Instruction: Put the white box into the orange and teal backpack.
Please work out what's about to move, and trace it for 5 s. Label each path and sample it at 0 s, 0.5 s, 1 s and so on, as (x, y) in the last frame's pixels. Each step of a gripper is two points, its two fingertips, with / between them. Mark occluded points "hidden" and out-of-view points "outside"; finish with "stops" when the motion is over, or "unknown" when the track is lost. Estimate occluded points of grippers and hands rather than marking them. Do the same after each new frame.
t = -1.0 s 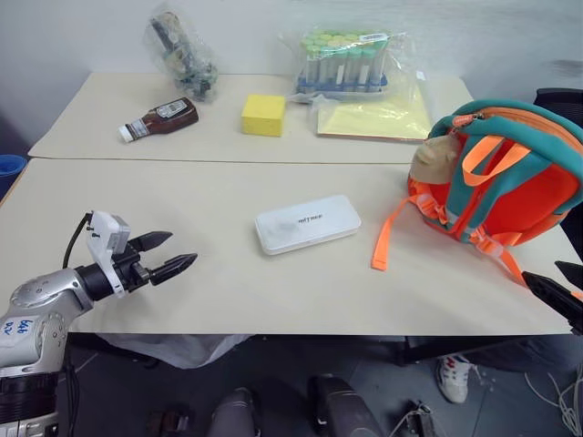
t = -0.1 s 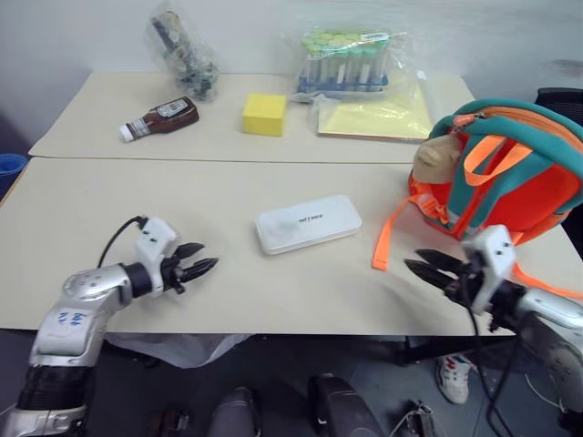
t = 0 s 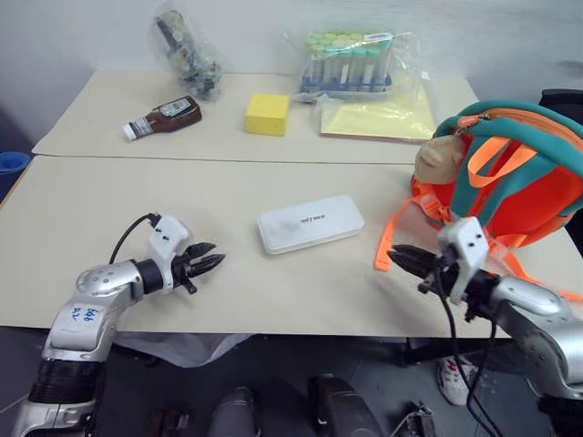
white box: (308, 224) (305, 224) (302, 228) (296, 233) (298, 233) (305, 230) (306, 219) (305, 198) (315, 151) (295, 125) (299, 124)
orange and teal backpack: (502, 174) (502, 174) (502, 174) (502, 174) (502, 174) (502, 174) (502, 174) (502, 174) (502, 174) (495, 177) (475, 206)
beige plush zipper charm: (435, 159) (435, 159) (435, 159) (435, 159) (435, 159) (435, 159) (435, 159) (435, 159) (435, 159) (418, 163) (390, 198)
left gripper: (226, 256)/(217, 246) (242, 239)/(237, 234) (251, 226)/(248, 224) (243, 232)/(238, 230) (255, 226)/(247, 230) (284, 230)/(276, 234) (285, 223)/(278, 227) (279, 204)/(271, 209) (279, 168)/(271, 177) (267, 146)/(260, 156) (265, 147)/(258, 154)
right gripper: (386, 253)/(392, 246) (366, 233)/(369, 228) (354, 231)/(356, 229) (358, 237)/(360, 234) (363, 233)/(365, 230) (359, 237)/(361, 234) (363, 251)/(366, 249) (470, 252)/(506, 246) (437, 206)/(455, 200) (411, 203)/(425, 203) (407, 244)/(418, 242)

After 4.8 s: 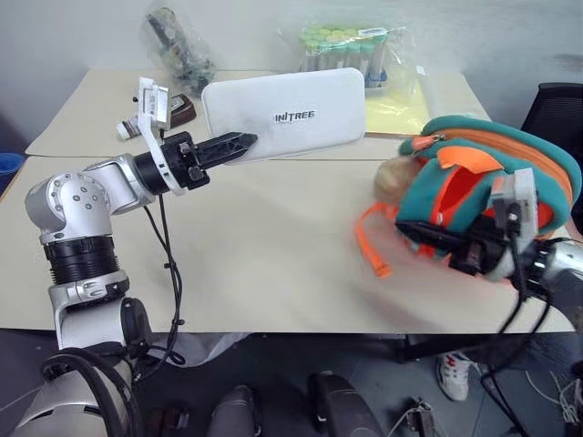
white box: (284, 116) (321, 137) (332, 150) (343, 163) (379, 201) hidden hidden hidden hidden hidden hidden
orange and teal backpack: (487, 191) (455, 228) (463, 230) (471, 233) (472, 233) (457, 222) (458, 221) (458, 223) (452, 222) stops
beige plush zipper charm: (397, 180) (380, 225) (389, 231) (397, 237) (387, 243) (365, 222) (366, 204) (367, 196) (337, 232) (315, 258) (316, 260)
left gripper: (258, 137)/(251, 148) (275, 161)/(268, 162) (287, 175)/(280, 167) (299, 188)/(291, 171) (348, 221)/(350, 197) (365, 220)/(370, 188) (352, 212)/(354, 167) (373, 212)/(369, 174) (346, 249)/(347, 221) (312, 273)/(318, 243) (278, 253)/(279, 214)
right gripper: (394, 225)/(406, 223) (425, 273)/(435, 271) (443, 276)/(451, 274) (460, 279)/(468, 277) (449, 265)/(458, 263) (425, 256)/(434, 255) (419, 254)/(428, 253) (421, 258)/(430, 257) (431, 261)/(440, 259) (458, 269)/(471, 261) (539, 271)/(554, 244)

